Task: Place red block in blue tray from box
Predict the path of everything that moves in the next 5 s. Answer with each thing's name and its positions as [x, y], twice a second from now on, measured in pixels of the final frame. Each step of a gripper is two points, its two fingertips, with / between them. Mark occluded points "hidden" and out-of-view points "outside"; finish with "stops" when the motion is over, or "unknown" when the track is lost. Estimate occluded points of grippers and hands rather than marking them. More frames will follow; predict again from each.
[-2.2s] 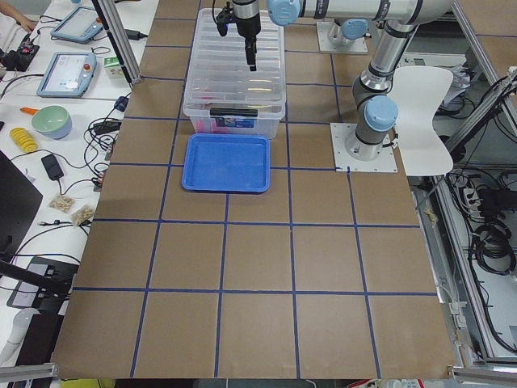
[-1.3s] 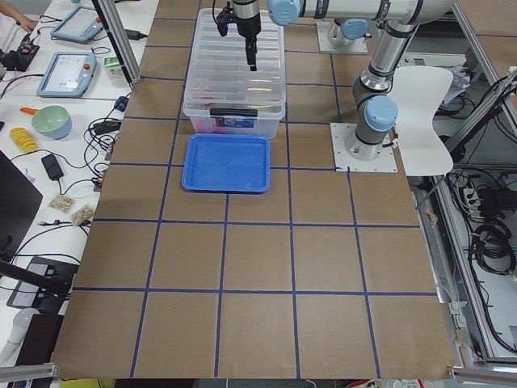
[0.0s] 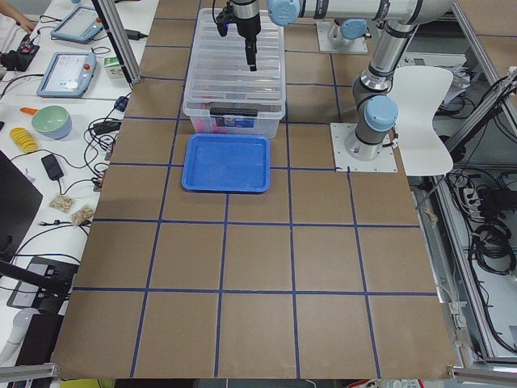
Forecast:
clear plastic box lid: [238, 55] [238, 53] [238, 49] [239, 42] [240, 34] [240, 27] stops
robot's left gripper: [254, 72]/[255, 55] [254, 72]/[255, 56] [253, 74]/[253, 58] [253, 76]/[252, 60] [252, 78]/[251, 61] [247, 80]/[248, 63] [239, 84]/[243, 68] [240, 91]/[244, 79] [238, 103]/[244, 91] [235, 109]/[242, 98] [233, 115]/[240, 104]
robot's right gripper: [233, 21]/[232, 11] [232, 18]/[231, 7] [233, 14]/[231, 3] [233, 7]/outside [235, 1]/outside outside outside outside outside outside outside

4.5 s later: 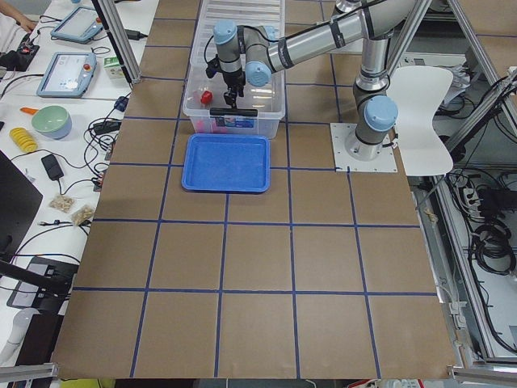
red block: hidden hidden hidden hidden hidden hidden hidden [222, 82] [220, 104] [218, 131] [218, 151]
robot's left gripper: [236, 109]/[242, 98] [233, 115]/[240, 104] [231, 117]/[239, 107] [230, 120]/[237, 109] [230, 121]/[236, 112] [230, 117]/[234, 112] [228, 109]/[231, 103] [226, 92]/[228, 86] [221, 102]/[221, 96] [220, 137]/[220, 130] [222, 158]/[221, 151]

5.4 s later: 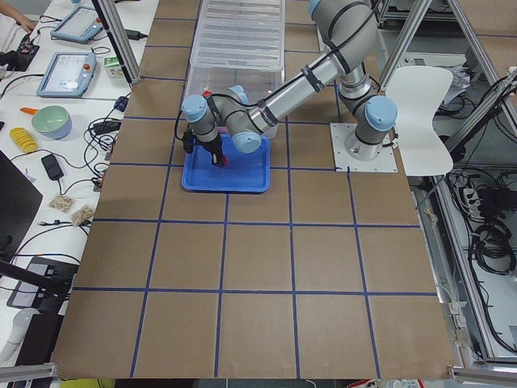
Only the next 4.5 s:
clear plastic box lid: [241, 23] [241, 23] [240, 26] [239, 33] [238, 48] [238, 53] [238, 56] stops
robot's left gripper: [223, 165]/[222, 158] [221, 170]/[221, 159] [220, 163]/[220, 144] [223, 131]/[224, 111] [233, 86]/[236, 69] [242, 79]/[245, 63] [246, 77]/[249, 61] stops
robot's right gripper: outside outside outside outside [241, 7]/outside [239, 11]/[240, 0] [236, 7]/outside outside outside outside

